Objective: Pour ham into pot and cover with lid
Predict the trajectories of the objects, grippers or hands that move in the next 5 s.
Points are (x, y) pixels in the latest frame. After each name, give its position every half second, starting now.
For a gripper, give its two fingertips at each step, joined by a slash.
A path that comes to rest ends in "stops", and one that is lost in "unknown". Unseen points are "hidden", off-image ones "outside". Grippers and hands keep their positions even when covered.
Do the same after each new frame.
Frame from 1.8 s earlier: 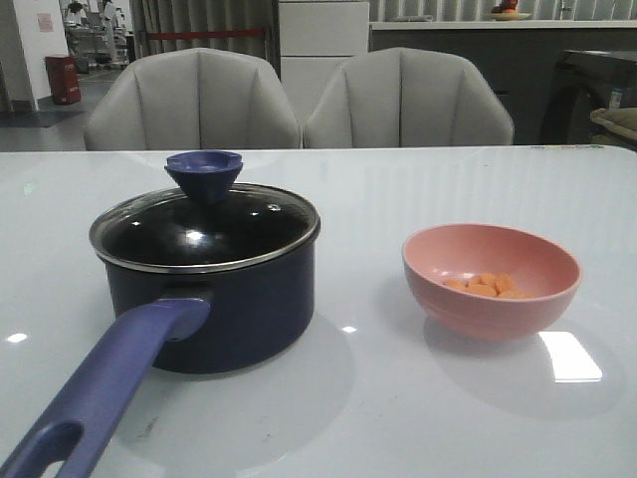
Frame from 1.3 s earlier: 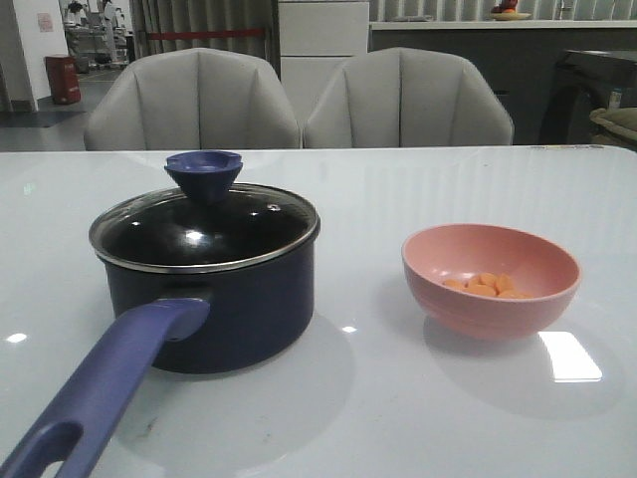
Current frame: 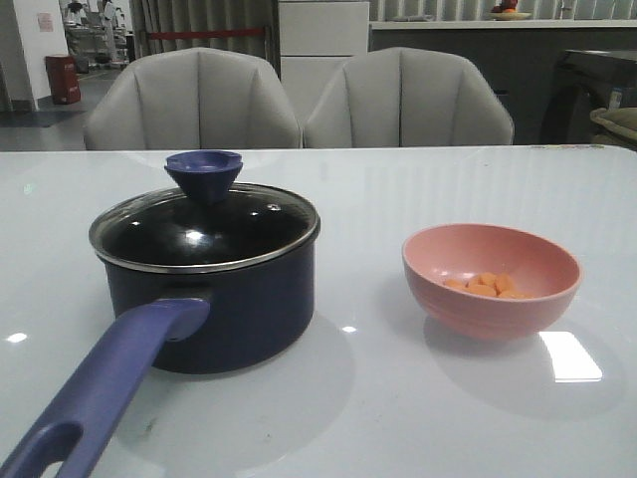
glass lid with blue knob: (205, 220) (205, 220) (205, 220) (205, 220) (205, 220) (205, 220) (206, 220) (209, 219) (193, 197) (160, 170) (46, 205)
robot's left gripper: outside outside outside (100, 31)/(182, 25) (180, 111)/(261, 105) (216, 164)/(297, 153) (220, 176)/(281, 170) (231, 172)/(283, 165) (228, 164)/(280, 157) (178, 116)/(229, 108) outside/(30, 148)

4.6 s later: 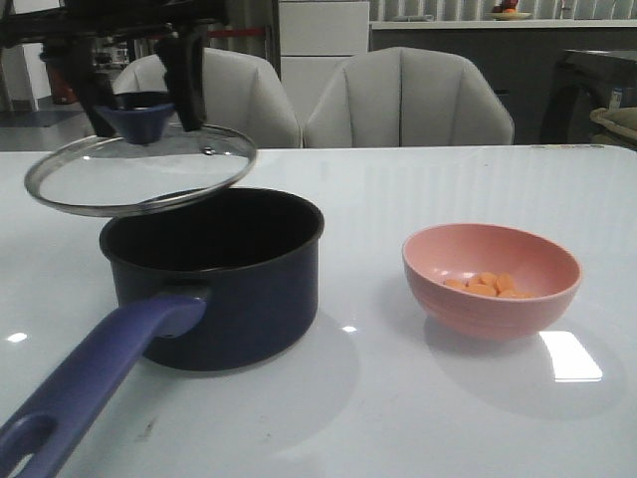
glass lid with blue knob: (140, 163) (18, 218) (16, 295) (19, 302) stops
robot's left gripper: (145, 107)/(195, 99) outside/(4, 173) outside outside/(2, 271) outside outside outside stops

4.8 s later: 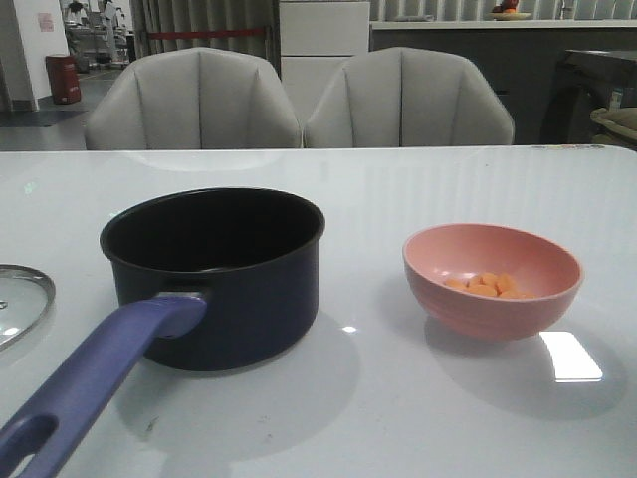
pink bowl: (492, 280) (493, 280) (497, 278) (498, 273) (411, 188) (282, 96) (209, 52) (198, 46) (233, 87) (422, 158) (519, 264)
orange ham slices: (488, 289) (488, 289) (494, 287) (498, 282) (410, 206) (288, 137) (225, 160) (205, 199) hidden (217, 271) (217, 271)
robot's right gripper: outside (612, 223)/outside (561, 279)/(627, 288) (565, 286)/(588, 289) (481, 188)/(501, 189) (306, 51)/(324, 42) outside outside (294, 71)/(315, 70) (475, 147)/(494, 147) (576, 264)/(597, 267)

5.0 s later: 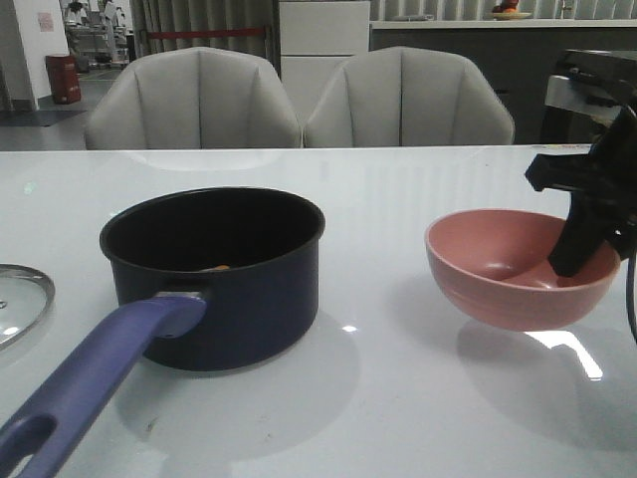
glass lid with blue knob: (20, 303) (20, 303) (20, 303) (20, 303) (20, 303) (20, 303) (20, 303) (20, 303) (20, 303) (21, 302) (23, 284)
pink bowl: (523, 268) (516, 286) stops
robot's left gripper: outside outside outside outside outside outside outside outside/(1, 182) outside/(3, 252) outside/(8, 283) outside/(3, 268)
robot's right gripper: (575, 266)/(597, 270) (559, 214)/(603, 219) outside outside outside outside stops

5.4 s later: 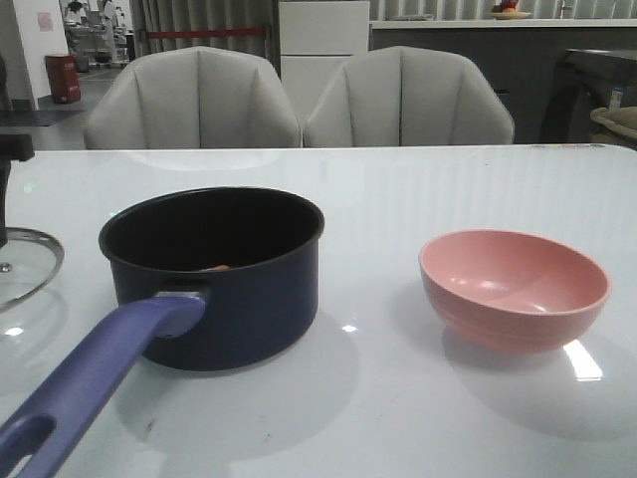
glass lid with blue knob: (24, 265) (81, 178) (209, 146) (207, 186) (201, 203) (203, 212) (204, 218) stops
robot's left gripper: outside/(7, 229) (82, 103)/(126, 96) (218, 94)/(262, 91) (217, 126)/(263, 124) (215, 147)/(261, 146) (212, 162)/(275, 162) (175, 88)/(240, 88) outside outside outside outside

